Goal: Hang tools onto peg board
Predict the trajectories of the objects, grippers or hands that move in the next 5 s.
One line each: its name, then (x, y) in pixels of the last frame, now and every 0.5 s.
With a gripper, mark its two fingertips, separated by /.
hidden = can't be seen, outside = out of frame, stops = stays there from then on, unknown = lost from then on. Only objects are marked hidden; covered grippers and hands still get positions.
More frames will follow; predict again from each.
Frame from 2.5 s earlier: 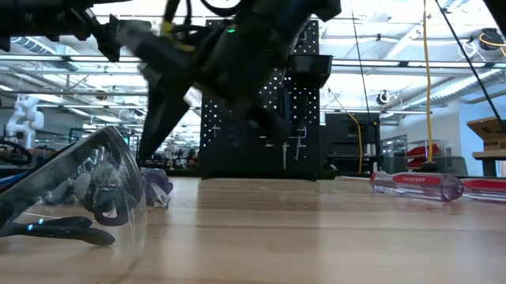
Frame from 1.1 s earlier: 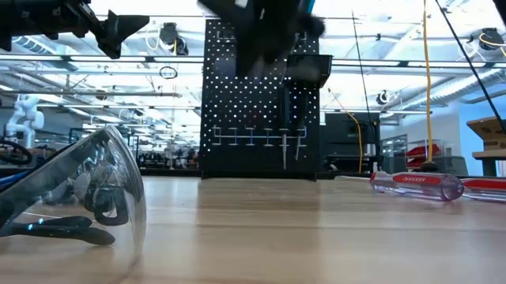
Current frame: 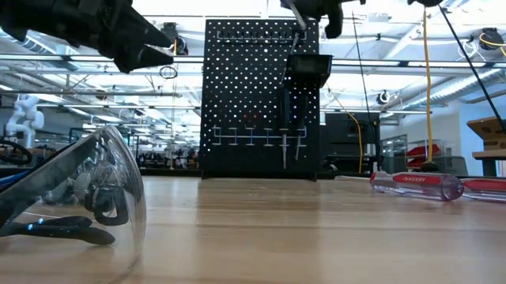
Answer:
blue-handled screwdriver: (291, 3) (247, 3) (204, 2) (186, 2) (189, 2) (187, 2) (182, 2) (178, 2) (187, 2) (189, 2) (215, 5)
robot's left gripper: (174, 59)/(171, 45) (185, 15)/outside (200, 2)/outside outside outside outside (182, 2)/(181, 1) (185, 6)/(184, 5) (193, 6)/(192, 4) (195, 9)/(194, 7) (195, 16)/(193, 9)
robot's right gripper: outside/(280, 3) outside outside outside outside outside outside/(188, 0) outside outside outside outside

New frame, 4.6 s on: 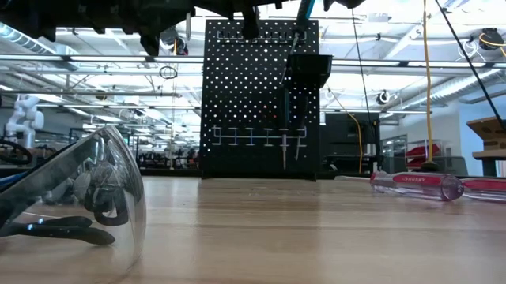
blue-handled screwdriver: (189, 2) (221, 5) (253, 8) (280, 12) (284, 19) (285, 24) (286, 26) (287, 29) (288, 32) stops
robot's left gripper: (195, 9)/(194, 7) (195, 20)/(192, 10) (186, 34)/(183, 22) (186, 33)/(183, 20) (186, 36)/(183, 24) stops
robot's right gripper: outside outside outside (277, 16)/(278, 16) (278, 25)/(279, 26) (280, 32)/(280, 32) (281, 35)/(282, 35) (280, 36)/(281, 36) (285, 46)/(285, 46) (283, 49)/(288, 51) (276, 51)/(289, 54)

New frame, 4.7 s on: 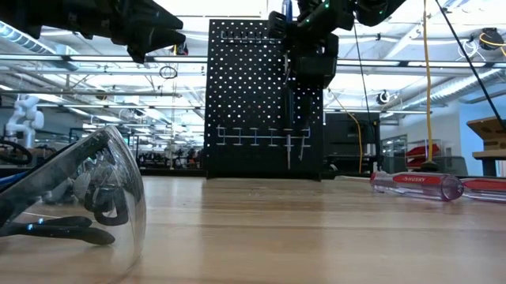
robot's left gripper: (186, 37)/(183, 25) (186, 37)/(183, 25) (186, 36)/(183, 25) (185, 35)/(182, 23) (177, 30)/(165, 15) outside (157, 22)/(136, 7) (157, 41)/(138, 25) (159, 48)/(143, 34) (158, 97)/(140, 87) (172, 89)/(164, 81)
robot's right gripper: (281, 50)/(290, 53) (273, 48)/(287, 52) (262, 38)/(276, 43) (250, 48)/(264, 58) (254, 40)/(266, 60) (356, 105)/(373, 113) (361, 97)/(379, 108) (289, 59)/(296, 76) (398, 120)/(414, 124) (413, 153)/(429, 158) (404, 177)/(421, 182)

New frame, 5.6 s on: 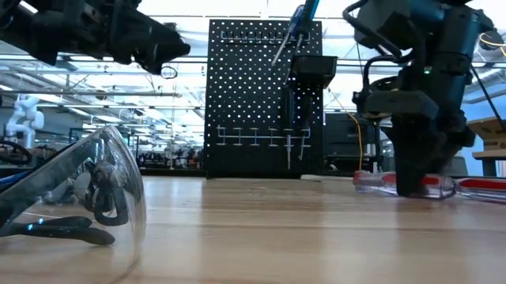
red and clear handled screwdriver: (387, 183) (306, 123) (244, 136) (209, 113) (209, 107) (213, 113) (226, 102) (230, 63) (239, 35) (248, 7) (250, 0)
robot's left gripper: (189, 47)/(179, 38) (190, 40)/(179, 25) (194, 75)/(187, 54) (208, 110)/(202, 89) (215, 124)/(208, 104) (204, 120)/(200, 113) (215, 114)/(214, 113) (225, 77)/(224, 75) (244, 53)/(244, 52) (260, 7)/(260, 6) outside
robot's right gripper: (407, 206)/(415, 206) (316, 118)/(315, 117) (292, 149)/(280, 139) (249, 112)/(239, 101) (254, 115)/(245, 105) (257, 117)/(248, 106) (262, 121)/(247, 98) (343, 109)/(340, 92) (369, 111)/(381, 102) (312, 32)/(326, 48) outside/(266, 19)

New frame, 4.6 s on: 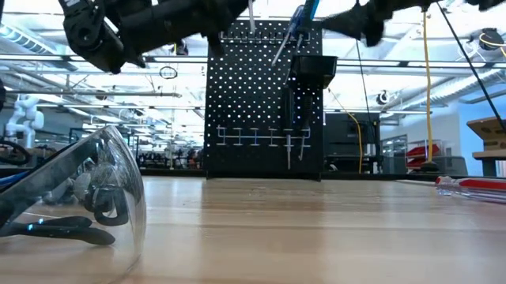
red and clear handled screwdriver: (250, 2) (250, 0) (251, 0) (251, 0) (251, 2) (251, 3) (250, 3) (250, 3) (251, 6) (250, 19) (254, 42)
robot's left gripper: outside outside outside (264, 0)/outside (252, 19)/(251, 2) (244, 19)/outside (250, 0)/outside outside outside (253, 4)/outside (250, 29)/(253, 24)
robot's right gripper: outside/(312, 26) outside/(254, 16) outside/(244, 17) (241, 17)/(241, 18) (246, 29)/(246, 30) (247, 35)/(248, 35) (248, 40)/(248, 41) (248, 40)/(248, 41) (248, 40)/(248, 41) (252, 40)/(258, 50) (322, 66)/(327, 74)

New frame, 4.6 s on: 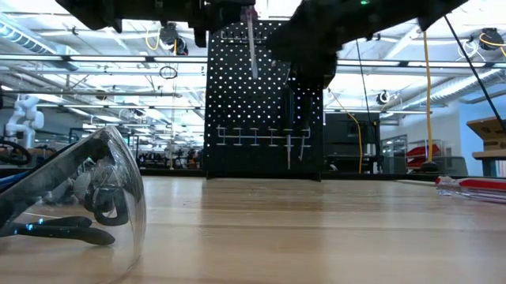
red and clear handled screwdriver: (250, 21) (255, 48) (260, 70) (266, 76) (270, 81) (269, 89) (271, 105) (274, 121) stops
robot's left gripper: (252, 7)/outside (252, 37)/(255, 33) (263, 62)/(267, 58) (262, 60)/(266, 58) (270, 73)/(274, 71) (269, 80)/(274, 79) (272, 95)/(276, 94) (274, 113)/(279, 112) (274, 118)/(283, 115) (265, 116)/(277, 113) (263, 120)/(274, 116)
robot's right gripper: (263, 45)/(269, 56) (333, 76)/(338, 82) (344, 81)/(349, 87) (346, 88)/(352, 92) stops

